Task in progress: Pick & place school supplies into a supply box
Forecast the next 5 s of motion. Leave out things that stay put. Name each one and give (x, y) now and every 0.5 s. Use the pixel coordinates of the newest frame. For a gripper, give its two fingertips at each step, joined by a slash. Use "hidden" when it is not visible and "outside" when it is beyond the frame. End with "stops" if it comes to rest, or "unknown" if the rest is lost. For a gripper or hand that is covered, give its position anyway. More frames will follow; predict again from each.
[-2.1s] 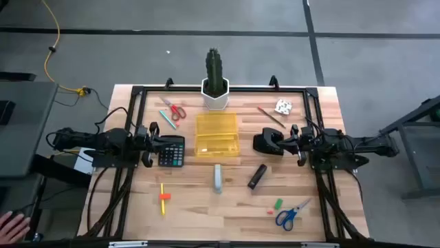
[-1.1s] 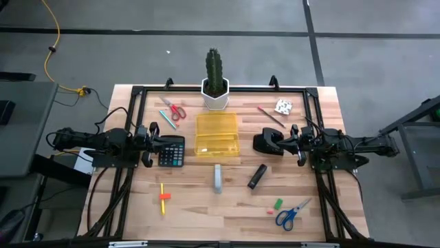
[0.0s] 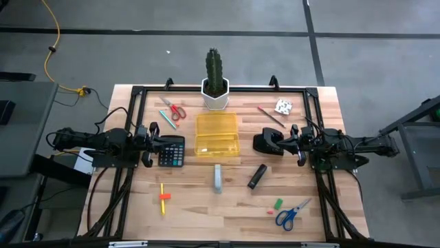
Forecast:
robot's left gripper: (172, 144)/(172, 144) (172, 144)/(172, 144) (172, 144)/(172, 144) (172, 144)/(172, 144) (172, 144)/(172, 144) (172, 144)/(172, 144) (160, 124)/(160, 124) (167, 109)/(167, 109) stops
robot's right gripper: (276, 144)/(276, 144) (276, 144)/(276, 144) (276, 144)/(276, 144) (276, 144)/(276, 144) (297, 111)/(297, 111) (289, 102)/(289, 102) (276, 105)/(276, 105) (279, 99)/(279, 99) (276, 98)/(276, 98) (270, 101)/(271, 100) (262, 114)/(269, 111)

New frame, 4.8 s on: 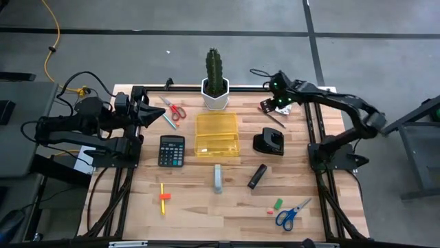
dark pencil with pink eraser: (272, 118) (272, 118) (272, 118) (269, 118) (260, 92) (243, 103) (230, 119) (223, 123) (215, 132) (216, 135) (217, 139)
robot's left gripper: (166, 111)/(166, 111) (166, 110)/(166, 110) (166, 109)/(166, 109) (166, 109)/(166, 109) (166, 108)/(166, 108) (181, 113)/(181, 113) (196, 116)/(196, 116) (188, 116)/(188, 116) stops
robot's right gripper: (265, 109)/(271, 106) (263, 113)/(270, 110) (262, 118)/(269, 114) (267, 115)/(268, 115) (256, 88)/(257, 88) (241, 100)/(241, 100) (226, 119)/(226, 119) (216, 120)/(216, 120) (214, 134)/(214, 134) (216, 140)/(216, 140) (216, 142)/(217, 139)

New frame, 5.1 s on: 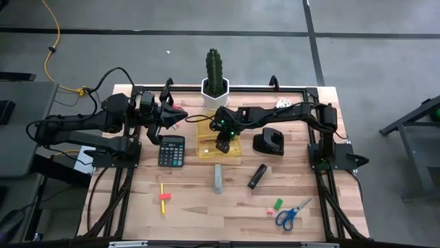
robot's left gripper: (187, 114)/(187, 114) (189, 116)/(189, 116) (190, 116)/(190, 116) (190, 111)/(190, 111) (183, 96)/(186, 97) (184, 108)/(191, 107) (182, 111)/(189, 110) (182, 115)/(187, 114) (183, 114)/(183, 114) stops
robot's right gripper: (216, 143)/(217, 138) (227, 127)/(228, 121) (249, 115)/(249, 109) (249, 115)/(248, 109) (247, 118)/(247, 112) stops

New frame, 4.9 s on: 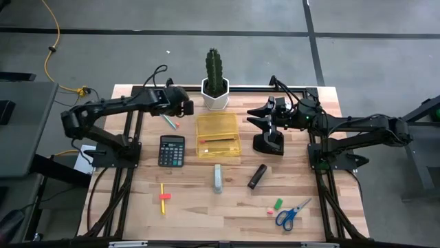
red-handled scissors: hidden (188, 99) (201, 93) (205, 94) (216, 107) (227, 121) (224, 138) (221, 143) (220, 145) (217, 147) (217, 148)
robot's left gripper: (178, 110)/(179, 110) (186, 117)/(186, 117) (198, 115)/(198, 116) (199, 118)/(199, 118) (210, 126)/(210, 126) (218, 135)/(218, 136) (211, 150)/(211, 150) (207, 155)/(207, 155) (206, 157)/(206, 157) stops
robot's right gripper: (247, 118)/(247, 112) (247, 117)/(247, 111) (247, 115)/(247, 109) (247, 115)/(247, 109) (247, 115)/(248, 109) (255, 111)/(255, 105) stops

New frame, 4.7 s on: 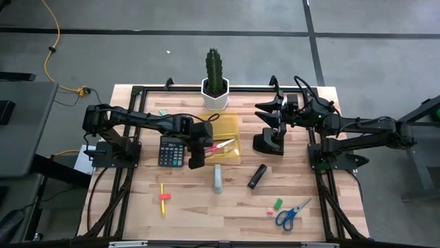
dark pencil with pink eraser: (217, 140) (219, 143) (221, 146) (223, 149) stops
robot's left gripper: (204, 157)/(204, 157) (204, 162)/(204, 162) (207, 160)/(207, 162) (207, 153)/(207, 159) (205, 117)/(207, 123) (187, 109)/(187, 115) stops
robot's right gripper: (255, 112)/(255, 106) (254, 113)/(254, 106) (254, 113)/(254, 107) (254, 113)/(254, 107) (254, 113)/(254, 107) (254, 114)/(254, 107) (254, 113)/(254, 107) (254, 113)/(254, 107) (258, 147)/(258, 142) (272, 186)/(276, 186) (285, 217)/(292, 217)

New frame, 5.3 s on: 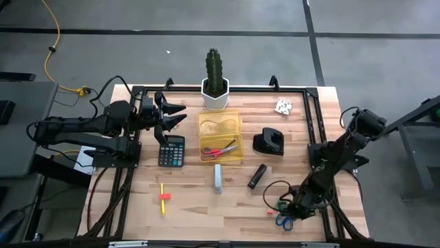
blue-handled scissors: (291, 214) (291, 214) (291, 215) (292, 209) (293, 203) (293, 203) (293, 203) (293, 203) (294, 202) (295, 197) (292, 192)
robot's right gripper: (295, 220)/(302, 220) (296, 212)/(303, 211) (296, 211)/(303, 209) (295, 205)/(300, 201) (296, 197)/(302, 195) (296, 197)/(303, 196) (294, 196)/(304, 196) (292, 197)/(302, 197) (293, 194)/(297, 194) (297, 188)/(298, 188) (292, 195)/(295, 195)

